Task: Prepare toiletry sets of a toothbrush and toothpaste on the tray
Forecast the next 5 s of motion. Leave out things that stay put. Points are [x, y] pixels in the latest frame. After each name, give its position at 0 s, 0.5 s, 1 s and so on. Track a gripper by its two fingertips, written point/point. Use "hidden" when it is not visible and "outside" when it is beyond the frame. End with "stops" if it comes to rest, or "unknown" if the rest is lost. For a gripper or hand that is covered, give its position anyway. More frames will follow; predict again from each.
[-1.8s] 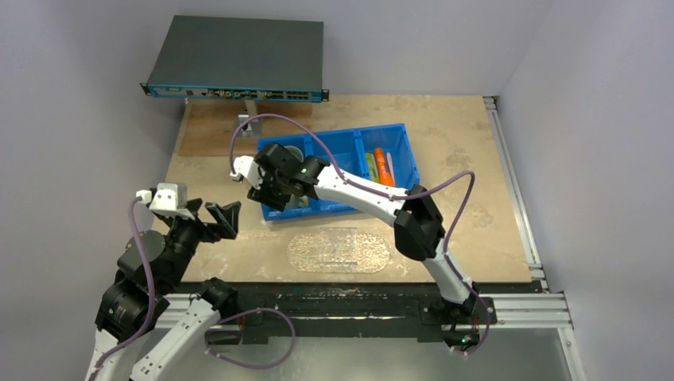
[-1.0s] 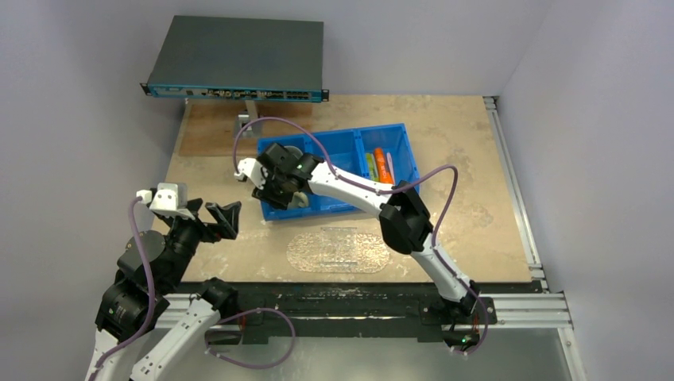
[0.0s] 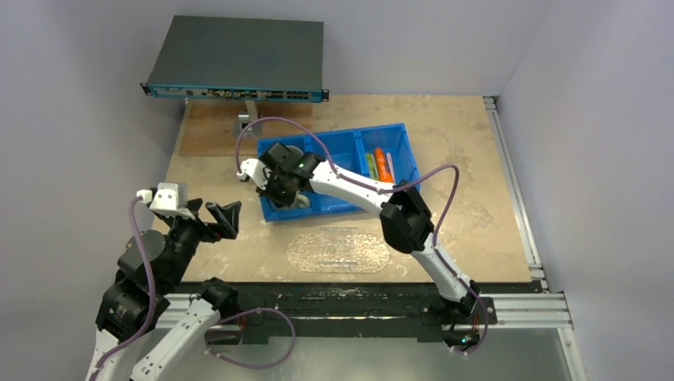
green mug: [286, 196] [286, 186] [295, 182] [328, 194] [361, 213] [383, 233] [381, 244] stops
robot's right gripper: [278, 203]/[278, 203] [276, 187]/[276, 187] [282, 182]/[282, 182] [317, 192]/[317, 192] [358, 207]/[358, 207] [374, 231]/[375, 231] [370, 241]/[370, 241] [365, 243]/[365, 243] [365, 247]/[365, 247] stops

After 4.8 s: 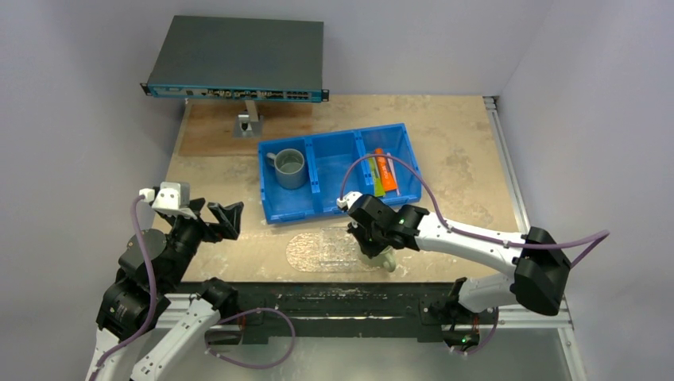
robot's left gripper: [204, 198]/[241, 202] [205, 198]/[242, 202] [229, 196]/[263, 203] [259, 188]/[290, 195] [273, 187]/[303, 184] [274, 187]/[298, 173] [280, 171]/[294, 156] [283, 176]/[293, 165] [284, 176]/[294, 166] [286, 180]/[293, 173] [283, 184]/[287, 181]
robot's right gripper: [364, 249]/[364, 249] [360, 248]/[367, 241] [350, 227]/[362, 217] [341, 204]/[357, 195] [353, 181]/[371, 175] [356, 189]/[372, 183] [360, 194]/[376, 188] [363, 197]/[378, 190] [363, 199]/[378, 192] stops

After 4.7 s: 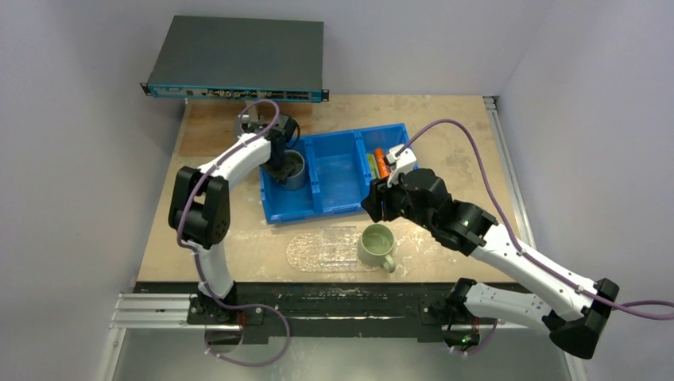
grey mug: [291, 169] [291, 174] [292, 181] [293, 187] [292, 202] [287, 231] [289, 243] [294, 242] [298, 243] stops
robot's left gripper: [285, 182]/[289, 178] [282, 184]/[286, 181] [279, 190]/[282, 188] [275, 188]/[279, 186] [272, 210]/[275, 209] [265, 244]/[268, 243] [270, 250]/[273, 249] [275, 250]/[278, 248] [279, 249]/[282, 248] stops

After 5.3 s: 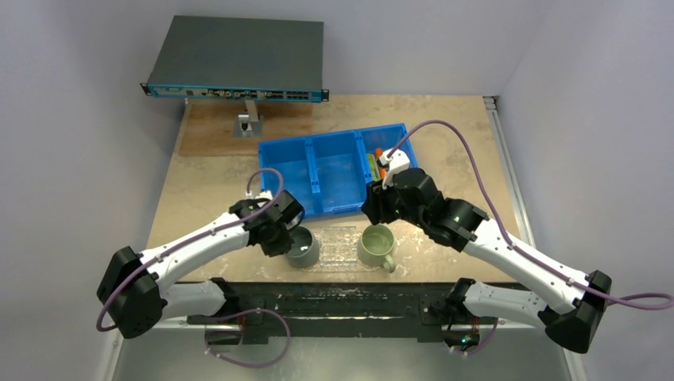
robot's left gripper: [282, 251]/[285, 250] [283, 252]/[286, 251] [284, 250]/[288, 249] [283, 244]/[291, 241] [275, 224]/[291, 220] [260, 205]/[281, 205] [252, 201]/[276, 204] [252, 202]/[276, 207] [249, 204]/[274, 209] stops
robot's right gripper: [363, 207]/[377, 200] [362, 208]/[376, 201] [362, 208]/[377, 201] [360, 208]/[377, 201] [353, 197]/[372, 190] [356, 181]/[376, 176] [356, 172]/[373, 169] [362, 169]/[368, 168] [358, 167]/[363, 166] [355, 167]/[360, 167] [350, 169]/[361, 168]

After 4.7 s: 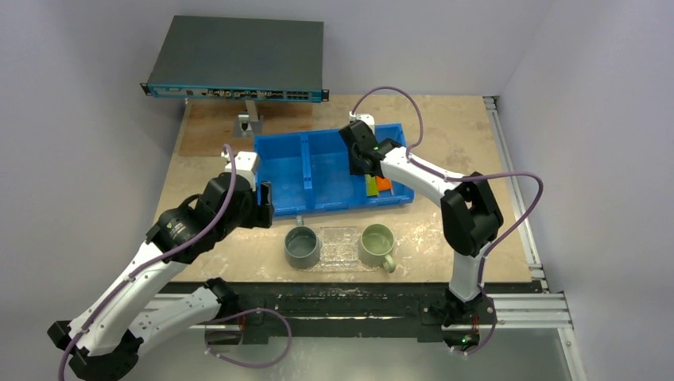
orange toothpaste tube: [380, 169] [380, 172] [378, 175] [378, 175] [378, 175] [378, 175] [378, 175] [379, 172] [387, 155] [367, 188] [346, 225]
robot's left gripper: [247, 205]/[271, 209] [247, 204]/[271, 208] [246, 205]/[274, 209] [245, 205]/[275, 209] [242, 204]/[275, 209] [241, 204]/[276, 209] [240, 204]/[276, 208] [241, 204]/[276, 208] [243, 204]/[278, 209] [263, 207]/[294, 217] [284, 221]/[306, 236]
robot's right gripper: [354, 169]/[360, 168] [346, 169]/[360, 168] [346, 143]/[362, 142] [361, 148]/[376, 147] [365, 159]/[379, 158] [369, 165]/[382, 165] [372, 169]/[381, 168] [377, 167]/[378, 167] [386, 147]/[387, 147] [363, 172]/[364, 171] [341, 219]/[342, 217]

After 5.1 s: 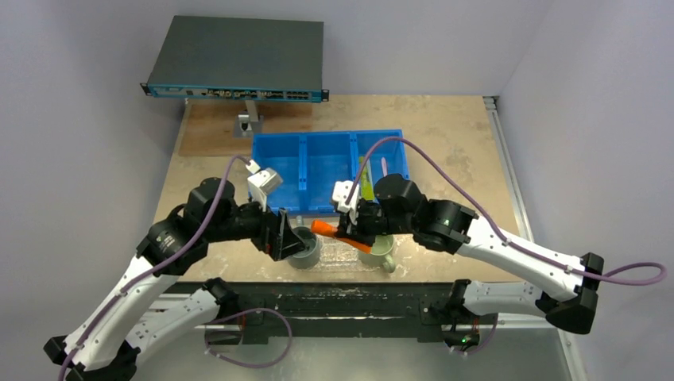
orange toothpaste tube: [340, 236] hidden hidden hidden [318, 239] [314, 230] [314, 224] [319, 224] [319, 227] [320, 231] [319, 239]
robot's left gripper: [289, 228]/[309, 245] [304, 246]/[316, 262] [307, 256]/[316, 267] [310, 261]/[313, 264] [304, 258]/[307, 262] [301, 249]/[304, 254] [304, 244]/[307, 249] [308, 245]/[310, 251] [310, 248]/[311, 254] [309, 250]/[310, 256] [306, 242]/[310, 253]
robot's right gripper: [336, 232]/[336, 230] [327, 249]/[327, 247] [315, 246]/[315, 245] [315, 251]/[314, 243] [326, 254]/[326, 225] [330, 217]/[341, 192] [333, 215]/[338, 196] [332, 226]/[330, 212] [331, 225]/[330, 217] [331, 223]/[331, 223] [331, 230]/[331, 230]

